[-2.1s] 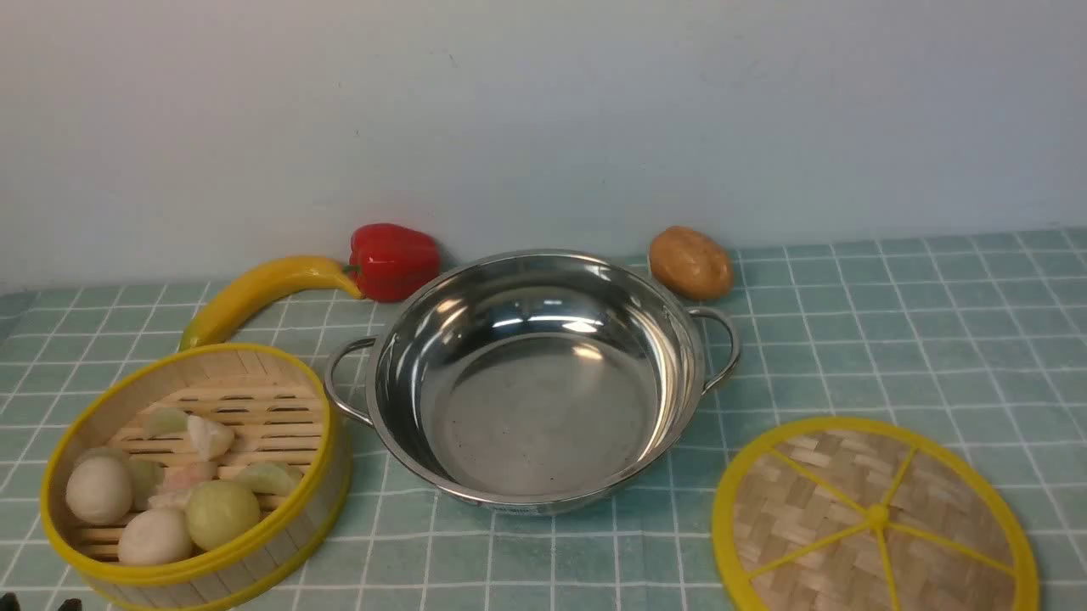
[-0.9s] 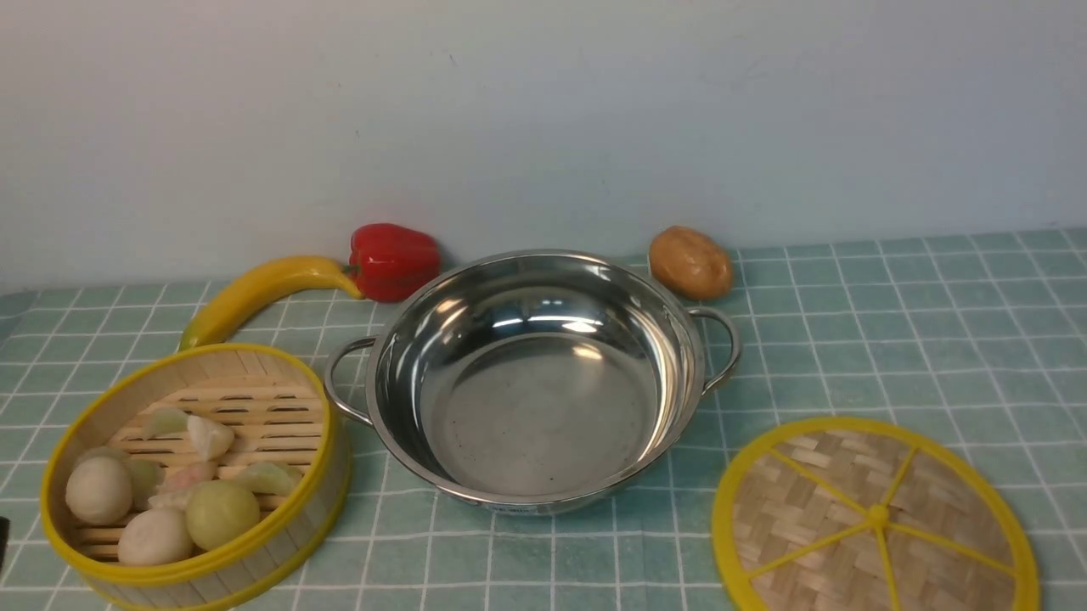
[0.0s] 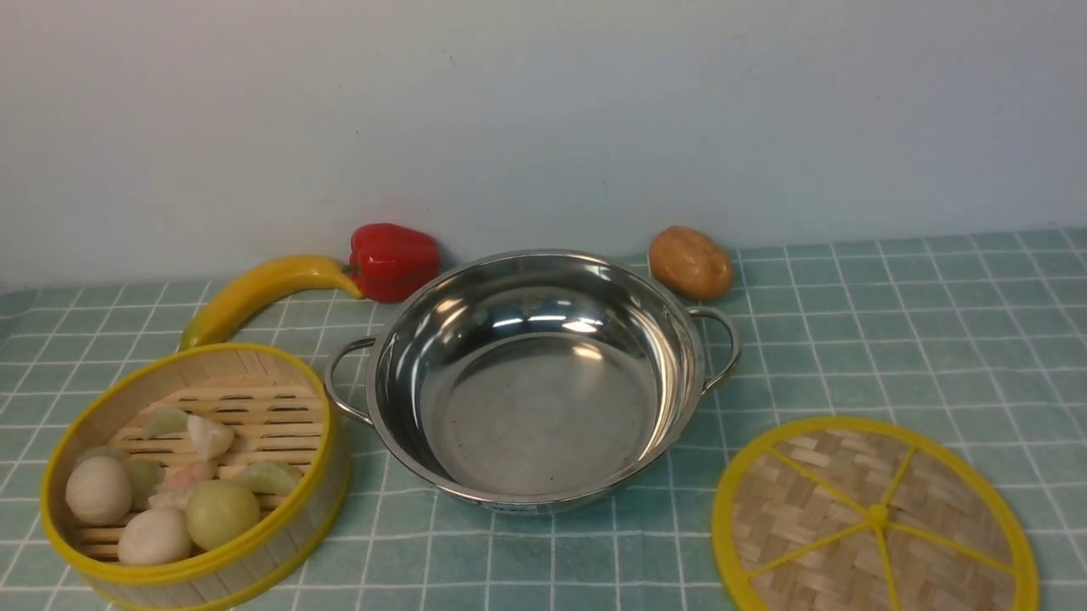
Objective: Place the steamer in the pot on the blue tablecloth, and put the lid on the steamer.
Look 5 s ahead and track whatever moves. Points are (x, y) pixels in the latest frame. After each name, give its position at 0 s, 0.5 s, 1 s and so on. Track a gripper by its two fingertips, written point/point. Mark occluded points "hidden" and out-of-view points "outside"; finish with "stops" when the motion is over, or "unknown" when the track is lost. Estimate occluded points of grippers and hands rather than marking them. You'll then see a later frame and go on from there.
yellow-rimmed bamboo steamer with dumplings: (197, 477) (197, 477) (197, 477) (194, 477) (191, 477) (200, 455) (148, 425) (127, 361) (269, 334) (479, 347) (531, 365)
robot's left gripper: outside outside outside/(30, 401) (47, 417)/(76, 414) (66, 436)/(93, 433) (77, 433)/(87, 432) (11, 438)/(23, 435) outside (148, 203)/(160, 202) (390, 282)/(401, 284) (417, 305)/(426, 306)
robot's right gripper: outside (1078, 420)/outside (1054, 439)/outside (1051, 451)/outside (1043, 450)/(1083, 447) (1033, 448)/(1073, 447) (1033, 450)/(1073, 449) (1033, 474)/(1072, 472) (1034, 487)/(1073, 484) stops

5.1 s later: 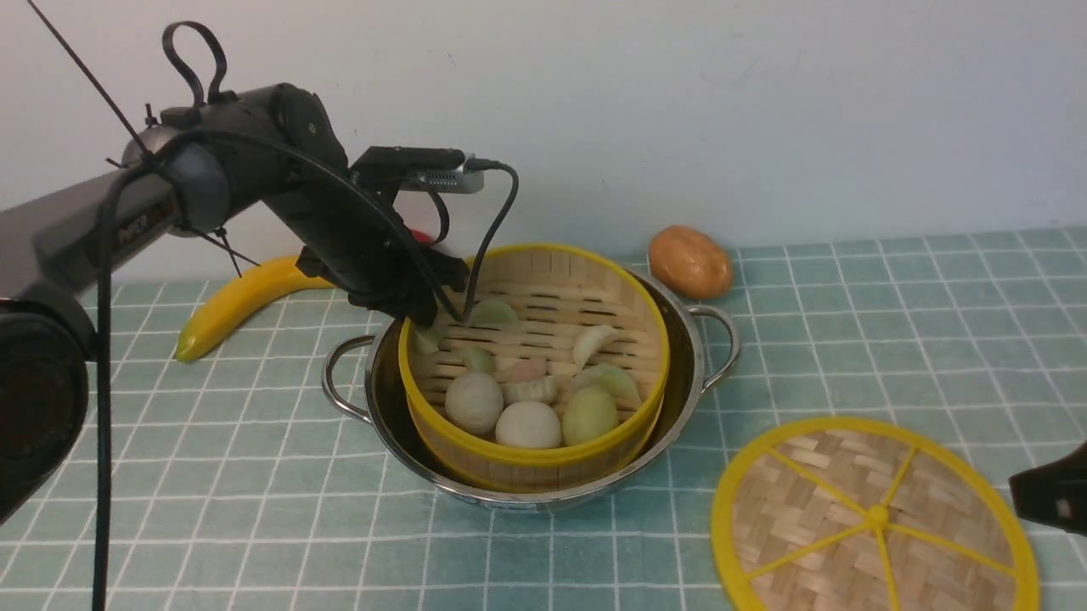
yellow-rimmed woven bamboo lid: (875, 528) (875, 528) (875, 528) (875, 528) (877, 528) (927, 503) (765, 404) (561, 298) (538, 344) (532, 355) (531, 357)
robot's left gripper: (418, 311)/(428, 312) (394, 302)/(444, 308) outside outside (59, 480)/(59, 480) (69, 485)/(69, 485) (104, 525)/(105, 526) (107, 506)/(110, 507) stops
robot's right gripper: (1034, 493)/(1073, 490) (1026, 505)/(1065, 502) (851, 478)/(880, 469) (884, 449)/(920, 439) (861, 514)/(894, 504) (919, 512)/(940, 504) (716, 223)/(736, 216) (562, 258)/(579, 251) (534, 301)/(550, 293) (523, 311)/(539, 303) (520, 308)/(536, 300)

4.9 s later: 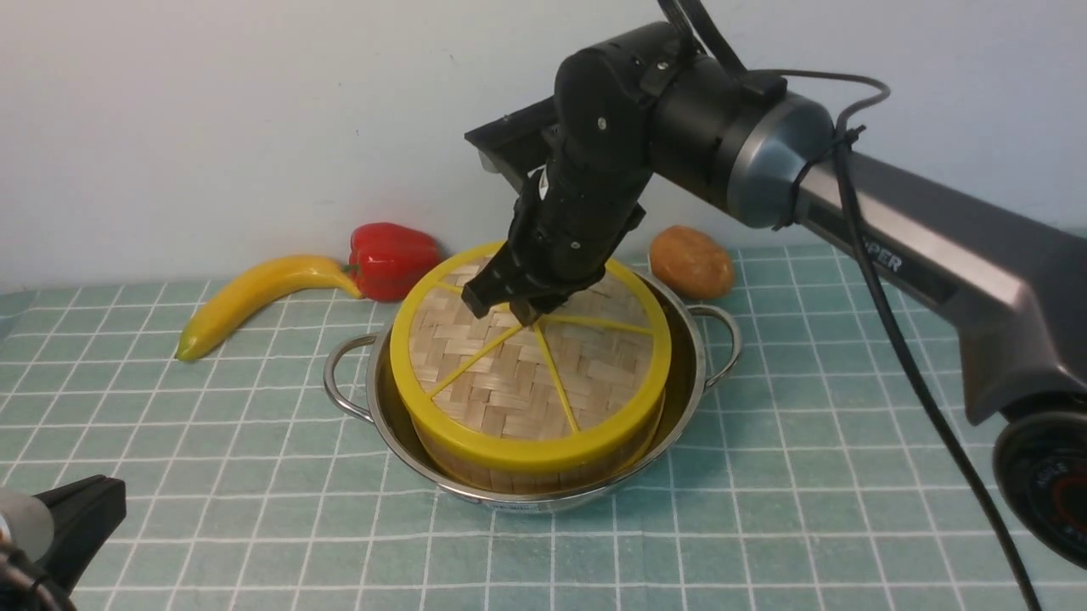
yellow-rimmed woven bamboo lid: (532, 356) (531, 357) (528, 353) (523, 340) (522, 335) (519, 329) (525, 341) (531, 353) stops
robot's right gripper: (522, 311)/(538, 302) (519, 323)/(535, 314) (511, 301)/(526, 293) (518, 294)/(534, 286) (512, 297)/(529, 289) (515, 262)/(532, 254) (537, 284)/(553, 276) (526, 313)/(542, 305) (521, 319)/(537, 311) (509, 326)/(552, 302) outside

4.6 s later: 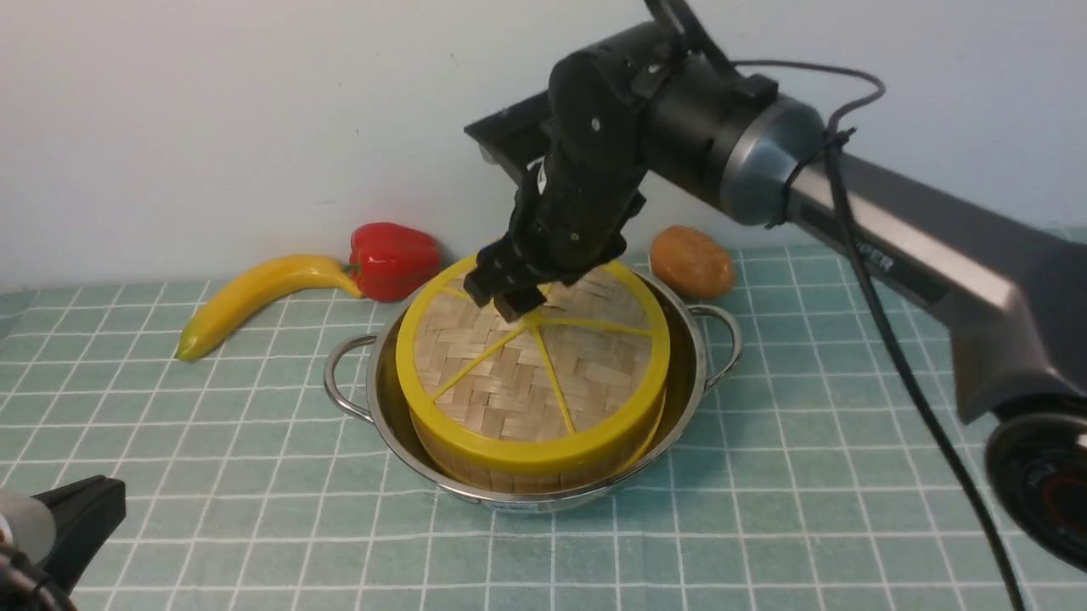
robot's left gripper: (103, 498)/(108, 500) (101, 498)/(110, 501) (98, 497)/(113, 502) (95, 496)/(116, 503) (93, 495)/(119, 504) (92, 495)/(120, 504) outside outside stops
robot's right gripper: (507, 307)/(561, 277) outside outside (1070, 401)/(1072, 399) outside outside outside outside stops

